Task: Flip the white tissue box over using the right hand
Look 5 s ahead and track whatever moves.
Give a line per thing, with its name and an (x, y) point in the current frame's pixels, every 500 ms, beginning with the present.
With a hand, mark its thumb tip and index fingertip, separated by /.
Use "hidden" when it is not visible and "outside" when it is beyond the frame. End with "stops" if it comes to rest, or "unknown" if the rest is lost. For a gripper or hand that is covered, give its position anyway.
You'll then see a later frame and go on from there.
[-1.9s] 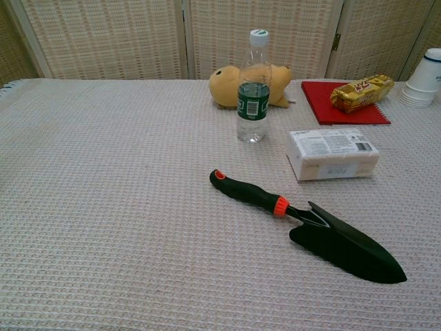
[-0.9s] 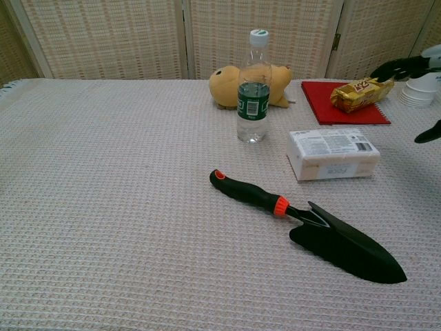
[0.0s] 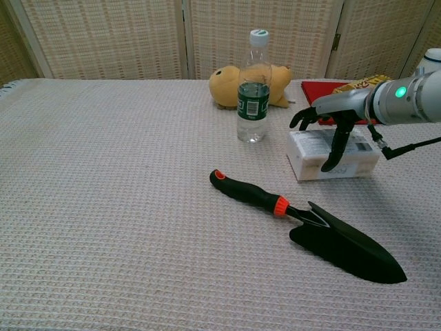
white and peach tissue pack: (333, 154) (335, 156) (323, 132) (337, 121) (342, 127) (339, 133) (341, 138) (353, 140) (352, 141) (356, 140) (356, 140)
right robot hand: (323, 170)/(291, 126) (318, 169)/(296, 133) (305, 137)/(297, 96) (336, 113)/(329, 78) (346, 113)/(340, 82) (341, 120)/(337, 89) (343, 128)/(340, 96) (360, 136)/(358, 100) (361, 141)/(356, 101) (374, 145)/(359, 97) (392, 133)/(364, 62)

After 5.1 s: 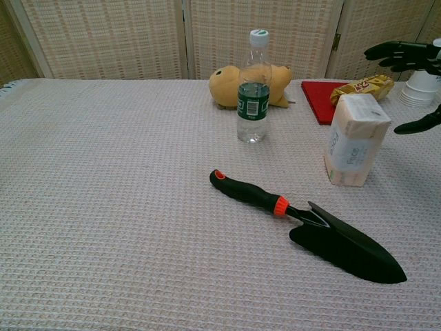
white and peach tissue pack: (356, 140) (356, 140) (356, 140) (356, 140) (356, 140) (358, 139) (351, 128) (348, 113) (326, 99) (303, 126) (307, 143)
right robot hand: (396, 130)/(365, 53) (402, 99)/(366, 28) (386, 118)/(348, 61) (377, 131)/(341, 79) (373, 134)/(340, 92) (372, 132)/(345, 94) (365, 120)/(345, 82) (368, 108)/(355, 69) (354, 99)/(351, 63) (328, 125)/(321, 88) (335, 150)/(322, 113)

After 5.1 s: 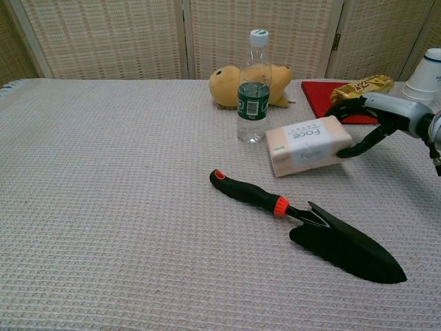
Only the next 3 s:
white and peach tissue pack: (309, 146) (319, 154) (327, 157) (341, 152) (344, 150) stops
right robot hand: (338, 154)/(323, 119) (349, 165)/(331, 130) (357, 170)/(337, 133) (369, 168)/(347, 127) (377, 166)/(354, 114) (387, 166)/(361, 110) outside

